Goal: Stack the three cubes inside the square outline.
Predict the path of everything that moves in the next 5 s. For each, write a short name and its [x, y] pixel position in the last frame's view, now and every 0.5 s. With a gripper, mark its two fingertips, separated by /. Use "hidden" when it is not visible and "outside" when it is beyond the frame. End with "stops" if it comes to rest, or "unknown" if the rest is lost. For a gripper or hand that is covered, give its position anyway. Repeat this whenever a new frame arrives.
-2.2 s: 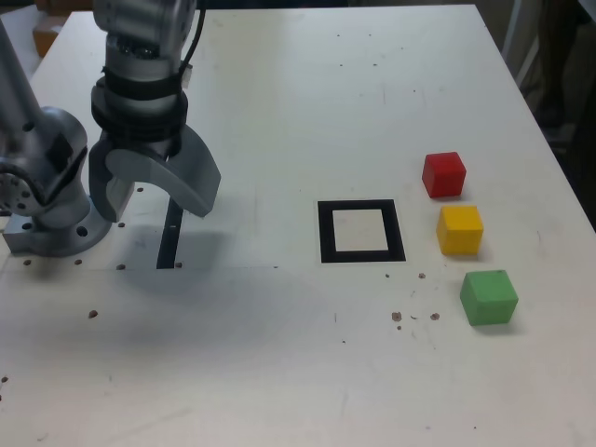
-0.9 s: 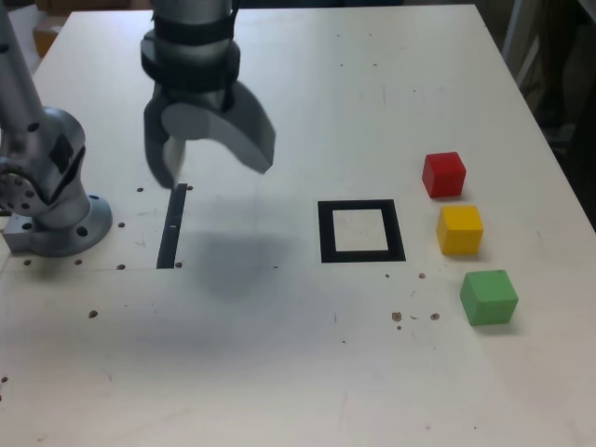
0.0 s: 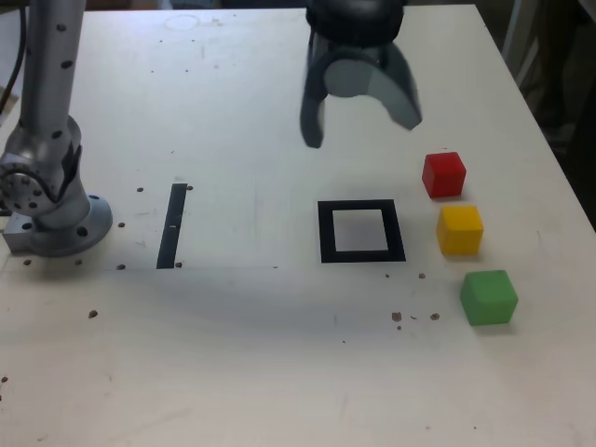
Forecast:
red cube: [444, 175] [444, 175] [444, 175] [444, 175] [446, 175] [438, 162] [395, 147] [344, 182] [347, 205] [355, 209] [357, 214]
gripper: [402, 149]/[318, 136] [456, 155]/[378, 142] [472, 179]/[404, 167] [474, 190]/[422, 182] [464, 185]/[433, 182] [446, 171]/[435, 170] [388, 139]/[377, 138] [333, 198]/[322, 196] [348, 217]/[336, 216] [356, 221]/[340, 219] [418, 226]/[339, 217]

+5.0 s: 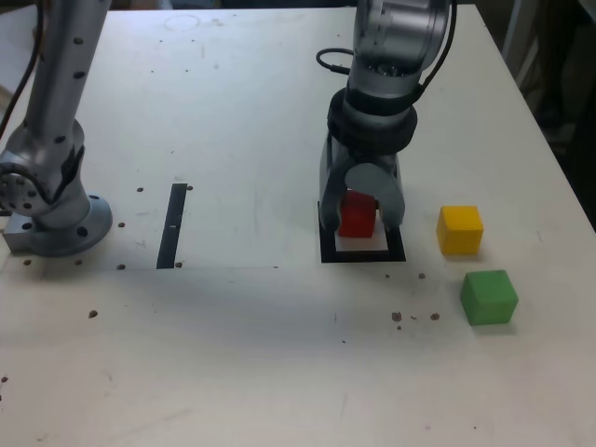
yellow cube: [460, 230] [460, 230] [460, 230] [460, 230] [458, 230] [448, 232] [443, 191] [417, 153] [378, 159] [349, 170] [350, 181]
gripper: [416, 225]/[338, 216] [438, 197]/[354, 187] [512, 217]/[424, 206] [495, 238]/[424, 226] [472, 228]/[430, 221] [464, 244]/[429, 238] [457, 228]/[440, 225] [422, 161]/[403, 159] [359, 164]/[341, 160] [347, 180]/[330, 175] [351, 187]/[334, 183]

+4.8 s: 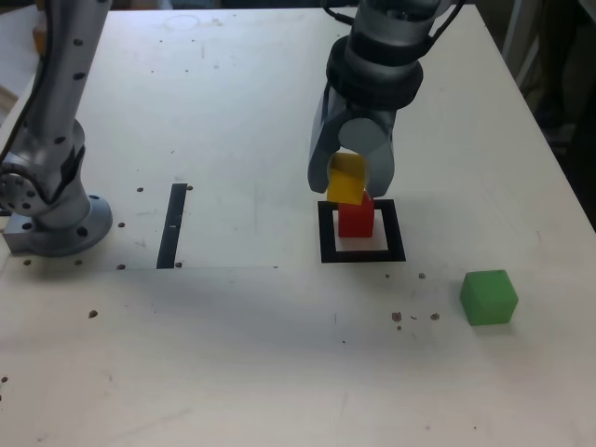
yellow cube: [346, 179] [356, 184] [357, 186] [356, 192] stops
green cube: [489, 297] [489, 297] [489, 297] [489, 297] [489, 297] [489, 297] [489, 297] [489, 297] [489, 297] [480, 293] [419, 191]
gripper: [348, 186]/[331, 182] [358, 192]/[340, 189] [392, 202]/[339, 191] [415, 206]/[334, 190] [442, 190]/[352, 179] [506, 255]/[407, 242] [544, 297]/[450, 285] [510, 310]/[454, 303] [504, 309]/[466, 305] [482, 303]/[460, 301] [428, 203]/[405, 201]

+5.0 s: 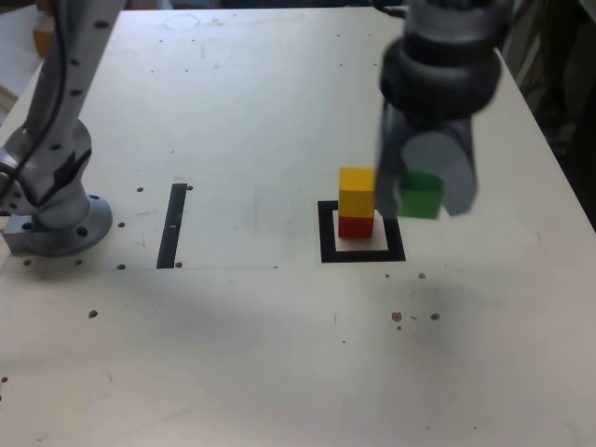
green cube: [419, 191] [343, 156] [346, 156] [349, 156] [356, 162] [352, 164] stops
gripper: [428, 203]/[405, 201] [353, 170]/[331, 167] [353, 175]/[332, 171] [358, 164]/[337, 162] [372, 177]/[343, 173] [419, 182]/[332, 168] [424, 165]/[333, 154] [351, 119]/[256, 108] [236, 167]/[149, 147] [214, 216]/[132, 199] [225, 226]/[144, 210]

